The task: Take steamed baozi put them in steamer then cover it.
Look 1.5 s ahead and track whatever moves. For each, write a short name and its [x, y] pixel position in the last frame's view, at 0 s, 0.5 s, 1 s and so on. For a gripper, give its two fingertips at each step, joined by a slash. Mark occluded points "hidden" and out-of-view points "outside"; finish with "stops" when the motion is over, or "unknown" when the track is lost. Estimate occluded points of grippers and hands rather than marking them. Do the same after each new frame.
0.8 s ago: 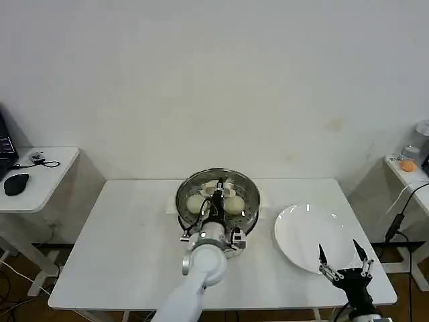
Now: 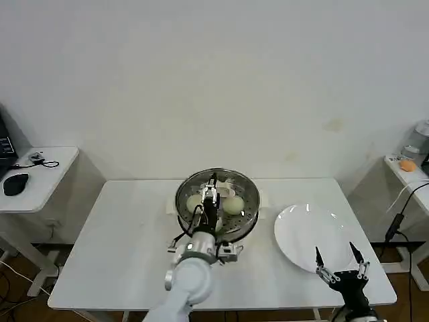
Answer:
robot's left gripper: [221, 177]/[224, 194] [190, 185]/[205, 202] [118, 206]/[147, 212] [96, 239]/[125, 238]
robot's right gripper: [320, 244]/[349, 240] [315, 248]/[343, 244] [303, 253]/[329, 248] [294, 262]/[320, 256]

